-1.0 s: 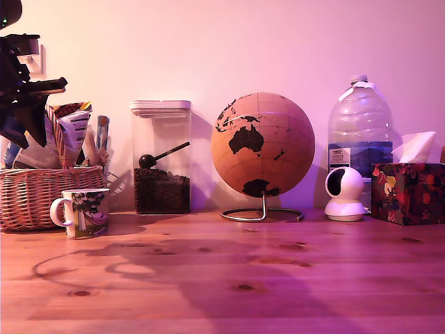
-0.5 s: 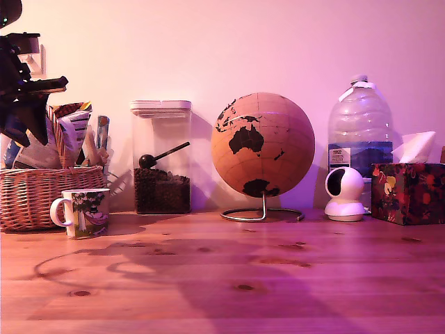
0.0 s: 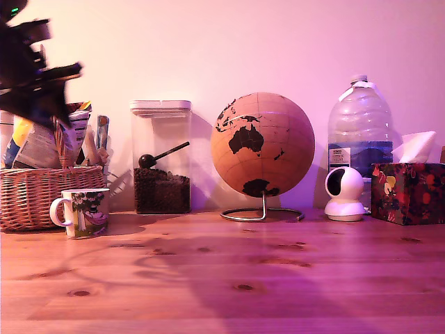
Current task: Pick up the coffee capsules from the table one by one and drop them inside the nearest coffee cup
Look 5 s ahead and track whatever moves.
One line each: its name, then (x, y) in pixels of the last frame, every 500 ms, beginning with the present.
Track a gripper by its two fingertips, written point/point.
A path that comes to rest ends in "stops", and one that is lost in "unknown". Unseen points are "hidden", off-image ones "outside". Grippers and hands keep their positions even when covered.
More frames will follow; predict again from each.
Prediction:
dark coffee capsule: (56, 115) (81, 112) (95, 118) (94, 143) (85, 152) (85, 155) (88, 158) hidden hidden hidden hidden
gripper: (55, 131)/(68, 128) (84, 125)/(97, 123) (96, 139)/(108, 136) (96, 160)/(108, 158) (83, 161)/(95, 159) (86, 173)/(97, 172) (87, 171)/(99, 169) (91, 163)/(102, 162) (90, 163)/(102, 161) (81, 163)/(112, 160) (95, 170)/(106, 169)

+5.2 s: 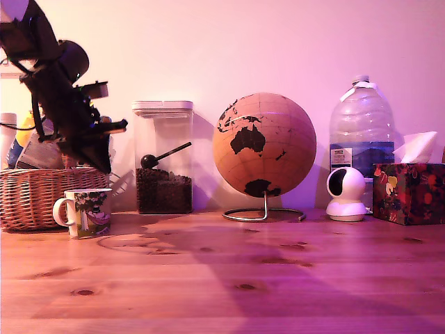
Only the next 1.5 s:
gripper: (104, 172)/(106, 172) (89, 124)/(89, 124) (48, 100)/(48, 100) outside

